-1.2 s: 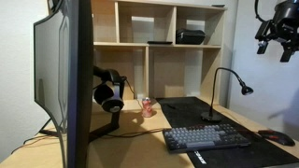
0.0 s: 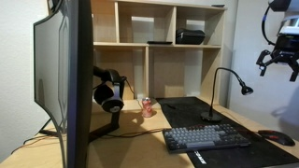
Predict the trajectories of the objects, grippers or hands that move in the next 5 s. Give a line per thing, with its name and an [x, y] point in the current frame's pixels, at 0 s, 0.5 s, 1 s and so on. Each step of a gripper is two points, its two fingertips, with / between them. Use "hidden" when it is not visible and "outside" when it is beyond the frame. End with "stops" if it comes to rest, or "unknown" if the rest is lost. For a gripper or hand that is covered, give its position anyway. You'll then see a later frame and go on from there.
black and red computer mouse: [277, 138] [277, 138] [277, 138] [277, 138] [277, 138] [277, 138] [277, 138] [277, 138] [273, 135] [266, 130] [259, 125]
gripper: [290, 81]/[263, 77] [297, 96]/[269, 91] [297, 103]/[270, 97] [297, 115]/[271, 107] [297, 127]/[275, 119] [288, 127]/[269, 118] [287, 139]/[272, 129] [285, 143]/[273, 133] [282, 144]/[272, 135] [275, 140]/[267, 132] [264, 129]/[257, 123]

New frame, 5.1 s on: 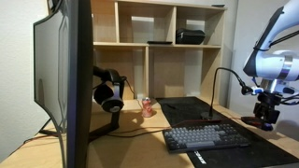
black and red computer mouse: [257, 123] [254, 128] [265, 133] [270, 135] [269, 134] [261, 131] [255, 131] [257, 134] [255, 136] stops
gripper: [264, 130]/[256, 124] [261, 134]/[253, 128] [271, 140]/[264, 134] [275, 141]/[270, 135] [274, 140]/[270, 134] [266, 137]/[261, 131] [261, 138]/[254, 132] [265, 140]/[256, 134] [268, 140]/[256, 132] [265, 136]/[254, 127] [265, 136]/[254, 127]

